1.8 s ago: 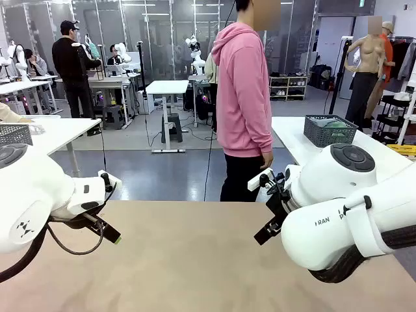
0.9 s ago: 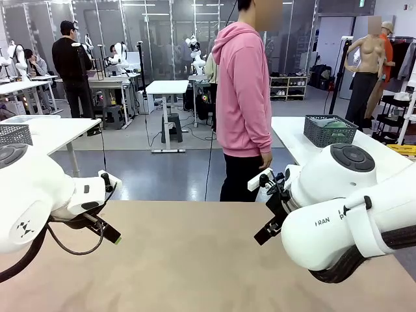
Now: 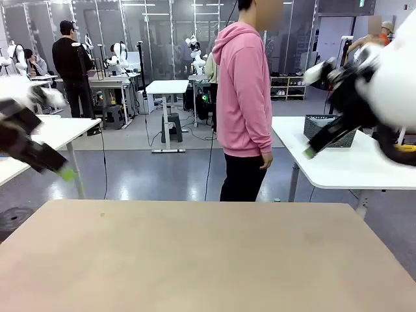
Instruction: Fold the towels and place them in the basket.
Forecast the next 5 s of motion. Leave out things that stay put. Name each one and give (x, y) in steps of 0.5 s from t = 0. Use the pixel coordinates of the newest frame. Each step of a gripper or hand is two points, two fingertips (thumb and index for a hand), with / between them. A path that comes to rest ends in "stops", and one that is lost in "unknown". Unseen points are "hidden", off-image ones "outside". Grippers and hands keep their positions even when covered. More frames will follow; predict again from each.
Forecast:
dark grey plastic basket: (330, 131) (330, 131) (330, 131) (330, 131) (330, 124) (328, 104) (326, 85) (330, 80) (327, 100) (320, 136) (347, 149)
green towel: (328, 129) (328, 129) (328, 129) (328, 129) (327, 122) (324, 103) (321, 84) (309, 110) (304, 120) stops
green towel: (335, 131) (335, 131) (335, 131) (335, 131) (333, 123) (328, 105) (323, 87) (317, 115) hidden hidden (315, 127)
blue-grey towel: (324, 125) (324, 125) (324, 125) (324, 125) (324, 125) hidden hidden (312, 116) hidden hidden hidden
hand on the left: (268, 166)/(261, 169) (270, 168)/(261, 171) (275, 164)/(267, 168) (301, 145)/(298, 151) (329, 120)/(334, 127) (331, 100)/(335, 106) (332, 79)/(336, 85) (335, 76)/(339, 81) (333, 94)/(337, 100) (330, 128)/(333, 137) (285, 163)/(279, 167)
hand on the right: outside outside outside outside (306, 105)/(310, 107) (306, 90)/(310, 93) (306, 75)/(309, 79) (308, 72)/(312, 75) outside outside outside
robot's left gripper: (63, 175)/(39, 167) outside outside outside stops
robot's right gripper: (338, 137)/(313, 152) outside/(415, 115) outside outside stops

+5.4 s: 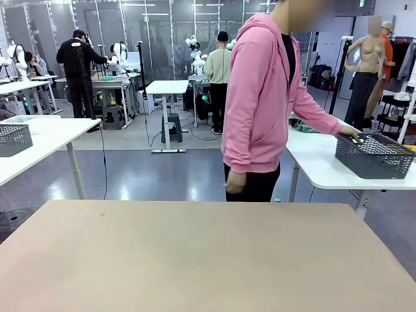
white towel: hidden (309, 115) (309, 115) (309, 115) (321, 87) (282, 131) (229, 162) (188, 181) (190, 209) (182, 265) (184, 261)
dark grey plastic basket: (375, 156) (381, 157) stops
hand on the left: (239, 190)/(226, 189) (259, 183)/(247, 183) (284, 176)/(273, 180) (283, 176)/(272, 181) (277, 171)/(266, 175) (265, 126)/(265, 133) (209, 135)/(210, 141) (150, 147)/(149, 152) (135, 143)/(130, 149) (144, 214)/(140, 222) (150, 210)/(146, 216)
hand on the right: (354, 138)/(361, 141) (334, 133)/(339, 137) (304, 120)/(309, 119) (291, 115)/(295, 112) (315, 72)/(320, 73) (281, 95)/(286, 100) (243, 126)/(245, 132) (223, 143)/(221, 148) (246, 147)/(241, 152) (231, 223)/(232, 232) (235, 215)/(239, 223)

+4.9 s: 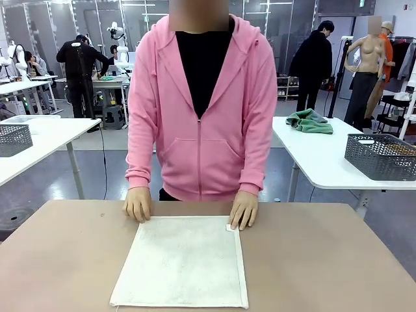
green towel: (302, 119) (302, 119) (302, 119) (302, 119) hidden hidden hidden hidden (286, 113) (289, 121) (289, 130)
hand on the left: (150, 214)/(147, 220) (150, 192)/(144, 200) (162, 197)/(159, 201) (176, 199)/(172, 204) (213, 179)/(210, 184) (265, 148)/(266, 152) outside outside (297, 98)/(295, 104) (294, 109)/(291, 115) (297, 126)/(296, 131)
hand on the right: (231, 220)/(233, 228) (254, 196)/(265, 205) (251, 170)/(259, 175) (244, 158)/(248, 163) outside outside outside outside outside outside outside
robot's left gripper: outside outside outside outside outside (37, 244)/(47, 201) (50, 244)/(61, 202) (54, 246)/(66, 206) (83, 268)/(93, 233) (103, 287)/(112, 253) (109, 297)/(118, 264)
robot's right gripper: outside outside outside outside (369, 115)/(359, 152) (281, 190)/(287, 237) (274, 200)/(283, 245) (271, 205)/(279, 250) (250, 239)/(254, 278) (245, 257)/(248, 294) (246, 263)/(248, 298)

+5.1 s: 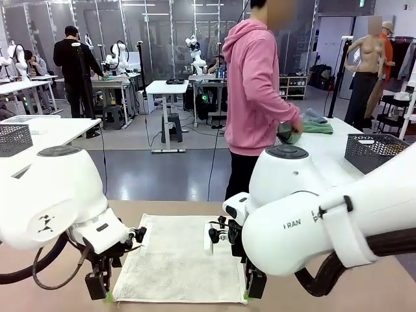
white towel: (184, 259) (184, 259) (184, 259) (184, 259) (184, 259) (185, 259) (185, 258) (184, 256) (186, 256) (190, 256) (194, 256)
green towel: (289, 131) (310, 124) (331, 117) (311, 141) (308, 141) (310, 142) (311, 143) hidden hidden hidden hidden
hand on the left: (298, 129)/(297, 135) (325, 111)/(324, 117) (332, 101)/(332, 109) (303, 131)/(299, 138) (314, 132)/(311, 139) (325, 137)/(326, 144) (327, 142)/(331, 150) outside outside outside outside
hand on the right: outside outside (304, 90)/(309, 92) outside (304, 115)/(307, 118) outside outside outside outside outside outside
robot's left gripper: (109, 300)/(119, 267) outside/(117, 281) outside/(120, 284) outside/(121, 288) (118, 306)/(122, 289) (121, 295)/(122, 293) (130, 278)/(131, 276) (128, 256)/(129, 254) (129, 258)/(130, 256) (152, 247)/(153, 245) (147, 235)/(147, 233)
robot's right gripper: (245, 265)/(247, 300) (244, 276)/(247, 310) (246, 280)/outside (245, 288)/outside (245, 292)/(245, 302) (247, 296)/(247, 300) (240, 284)/(241, 288) (238, 257)/(238, 261) (237, 261)/(237, 265) (251, 259)/(251, 263) (247, 243)/(246, 246)

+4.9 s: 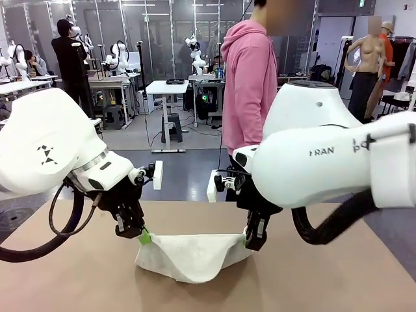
green towel: hidden hidden hidden hidden hidden (322, 157) (334, 163) (337, 166) hidden hidden hidden
robot's left gripper: (148, 239)/(149, 238) (146, 230)/(147, 229) (148, 227)/(148, 226) (143, 229)/(143, 228) (146, 230)/(147, 228) (148, 230)/(148, 218) (149, 224)/(148, 207) (146, 208)/(134, 195) (101, 186)/(85, 172) (67, 182)/(49, 168) (69, 185)/(52, 171)
robot's right gripper: (248, 245)/(247, 248) (243, 236)/(243, 238) (247, 227)/(246, 229) (245, 228)/(245, 230) (244, 227)/(244, 229) (247, 217)/(243, 230) (249, 213)/(243, 229) (261, 204)/(242, 215) (265, 219)/(241, 227) (276, 232)/(248, 235) (275, 232)/(248, 236)

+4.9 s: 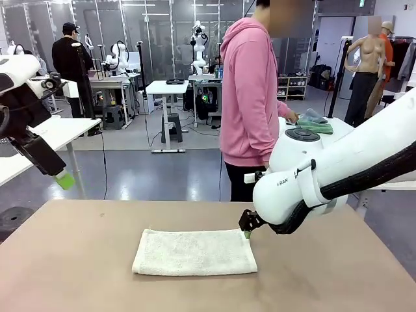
white towel: (195, 253) (195, 253) (195, 253) (195, 253) (195, 253) (196, 253) (196, 253) (250, 249) (266, 246) (255, 250) (248, 252)
green towel: (315, 127) (316, 120) (295, 120) (294, 125) (294, 125) (296, 127) (297, 131) (328, 101) hidden hidden hidden
hand on the left: outside (268, 172)/(263, 175) outside (295, 120)/(295, 126) (302, 105)/(302, 111) (302, 123)/(302, 131) (305, 131)/(302, 139) (340, 84)/(341, 89) outside outside outside
hand on the right: (294, 122)/(298, 120) (304, 109)/(309, 105) (296, 99)/(302, 97) (294, 107)/(299, 105) outside (291, 108)/(294, 106) (289, 115)/(293, 118) (314, 76)/(318, 76) outside outside outside
robot's left gripper: (68, 184)/(51, 170) (54, 173)/(35, 161) (46, 171)/(26, 159) stops
robot's right gripper: (275, 232)/(248, 236) (273, 234)/(246, 237) (268, 242)/(241, 243) (263, 249)/(240, 249) (258, 250)/(244, 250) (249, 250)/(247, 250) (248, 250)/(247, 250) (290, 230)/(289, 231) (302, 211)/(300, 211) (257, 223)/(256, 224) (240, 234)/(229, 237)

